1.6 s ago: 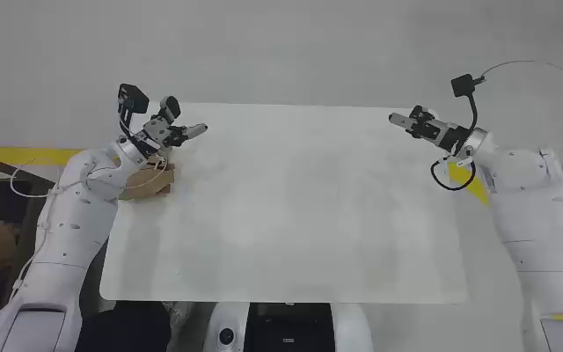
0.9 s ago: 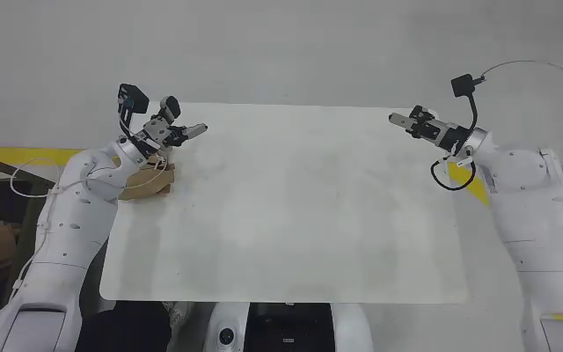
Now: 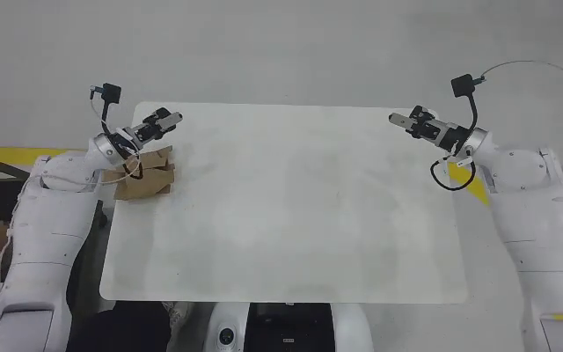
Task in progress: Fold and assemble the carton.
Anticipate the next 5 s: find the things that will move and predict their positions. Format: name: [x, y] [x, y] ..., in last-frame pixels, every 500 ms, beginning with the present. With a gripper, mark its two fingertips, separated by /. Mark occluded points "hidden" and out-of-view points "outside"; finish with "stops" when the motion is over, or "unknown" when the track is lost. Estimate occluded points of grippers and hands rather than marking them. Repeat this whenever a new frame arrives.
brown cardboard carton: [140, 172] [140, 172] [140, 172] [140, 172] [140, 172] [140, 172] [140, 172] [140, 172] [138, 166] [143, 133] [216, 131]
robot's left gripper: [172, 116]/[180, 116] [141, 127]/[137, 118] [90, 139]/[74, 123] [82, 159]/[63, 142] [85, 166]/[76, 149] [89, 171]/[76, 150] [91, 191]/[76, 166] [107, 189]/[97, 167] [99, 162]/[99, 162] [105, 119]/[105, 119] [181, 105]/[180, 105]

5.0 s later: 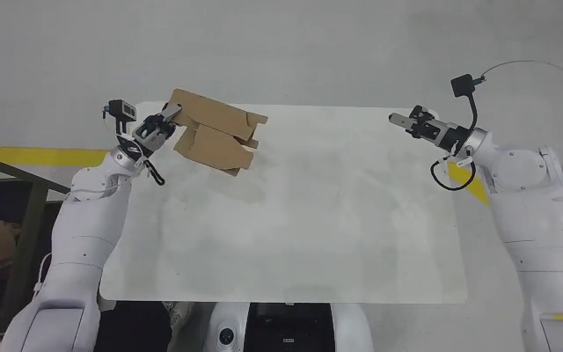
brown cardboard carton: [216, 131] [245, 150] [274, 168] [274, 169] [274, 169] [280, 186] [291, 211] [296, 216] [301, 217] stops
robot's left gripper: [181, 105]/[180, 105] [229, 123]/[229, 123] [245, 133]/[245, 132] [244, 134]/[244, 134] [244, 134]/[244, 134] [258, 146]/[258, 146] [281, 167]/[281, 167] [287, 169]/[287, 169] [294, 171]/[294, 171] stops
robot's right gripper: [390, 118]/[406, 113] [390, 118]/[406, 113] [390, 118]/[406, 113] [390, 118]/[406, 113] [390, 118]/[406, 113] [358, 164]/[372, 155] [344, 178]/[343, 180] [341, 176]/[336, 182] [321, 195]/[319, 197] [307, 201]/[307, 203] [304, 201]/[304, 202]

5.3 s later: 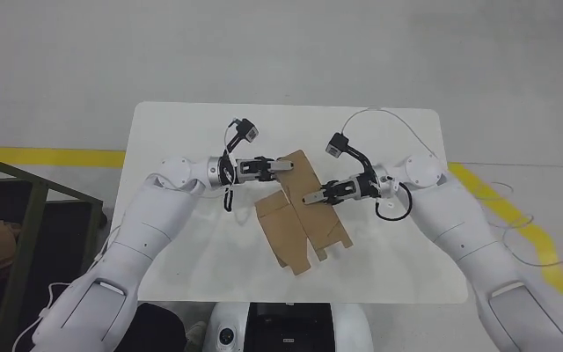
brown cardboard carton: [302, 214] [309, 181] [317, 159] [320, 154] [325, 153] [332, 150] [340, 148] [339, 148] [337, 146] [327, 147] [307, 150]
robot's left gripper: [293, 169]/[292, 165] [270, 159]/[259, 148] [272, 156]/[263, 146] [275, 156]/[267, 147] [281, 160]/[272, 147] [295, 160]/[296, 153] [300, 152]/[305, 147] [307, 146]/[310, 143] [308, 142]/[308, 142] [299, 136]/[299, 136] [278, 136]/[278, 136]
robot's right gripper: [302, 201]/[302, 201] [316, 173]/[315, 173] [329, 144]/[328, 144] [333, 146]/[333, 146] [345, 134]/[345, 135] [354, 143]/[353, 143] [353, 146]/[353, 146] [352, 145]/[352, 146] [349, 145]/[349, 145] [370, 134]/[360, 148] [384, 150]/[378, 163]

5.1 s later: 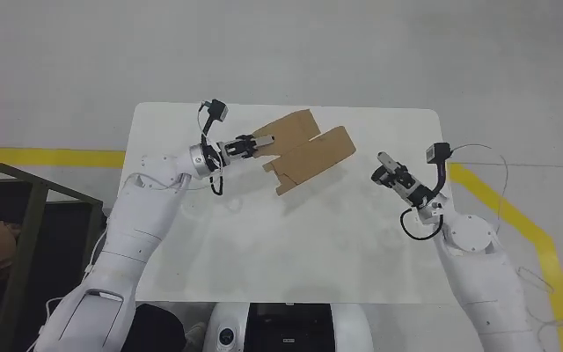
brown cardboard carton: [303, 150] [293, 172] [298, 188] [306, 189] [307, 191] [307, 192] [309, 188] [308, 191] stops
robot's left gripper: [275, 138]/[275, 138] [267, 155]/[267, 155] [272, 170]/[272, 170] [280, 171]/[280, 171] [282, 172]/[282, 172] [283, 172]/[283, 172] [277, 169]/[273, 158] [272, 174]/[264, 158] [272, 179]/[268, 165] [278, 177]/[276, 168] [275, 174]/[280, 168]
robot's right gripper: [381, 154]/[374, 166] [361, 187]/[354, 197] [354, 183]/[341, 191] [347, 189]/[334, 195] [335, 196]/[332, 198] [330, 201]/[330, 201] [334, 198]/[334, 198] [332, 201]/[332, 201] [330, 200]/[330, 200] [326, 202]/[326, 202] [326, 203]/[326, 203]

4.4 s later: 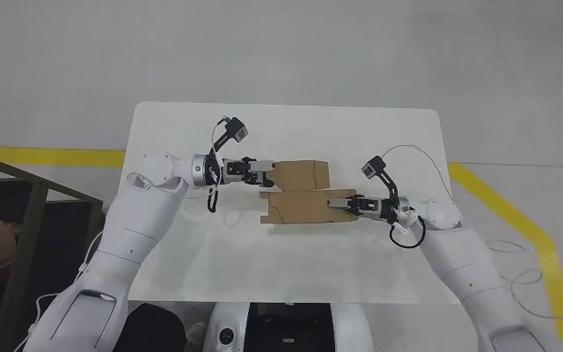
robot's left gripper: [276, 176]/[273, 166] [276, 174]/[279, 168] [279, 174]/[285, 170] [278, 174]/[284, 172] [280, 178]/[285, 177] [282, 177]/[284, 176] [283, 175]/[283, 175] [280, 172]/[280, 172] [289, 176]/[289, 176] [291, 181]/[291, 181] [292, 180]/[292, 180]
robot's right gripper: [327, 202]/[327, 202] [326, 203]/[326, 203] [327, 203]/[327, 203] [327, 203]/[327, 203] [328, 202]/[328, 202] [327, 203]/[327, 203] [327, 201]/[327, 201] [359, 174]/[351, 183] [343, 185]/[327, 188] [336, 179]/[321, 183] [336, 174]/[314, 185]

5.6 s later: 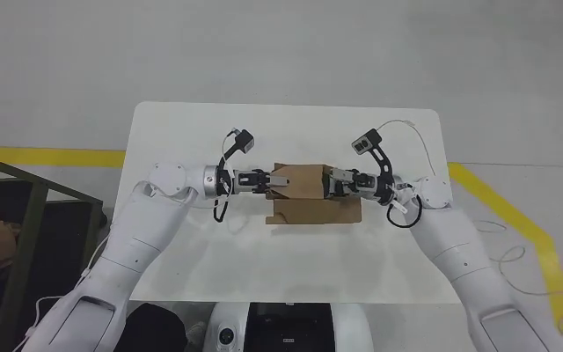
robot's left gripper: [289, 182]/[289, 182] [292, 184]/[292, 184] [293, 185]/[293, 185] [292, 184]/[293, 184] [285, 183]/[282, 171] [286, 180]/[275, 166] [299, 184]/[295, 171] [304, 185]/[312, 185] [303, 186]/[312, 187] [292, 178]/[295, 170] [276, 180]/[271, 162]
robot's right gripper: [334, 173]/[313, 184] [319, 178]/[309, 184] [314, 180]/[308, 184] [310, 184]/[309, 184] [309, 185]/[309, 185] [306, 187]/[306, 187] [305, 189]/[305, 189] stops

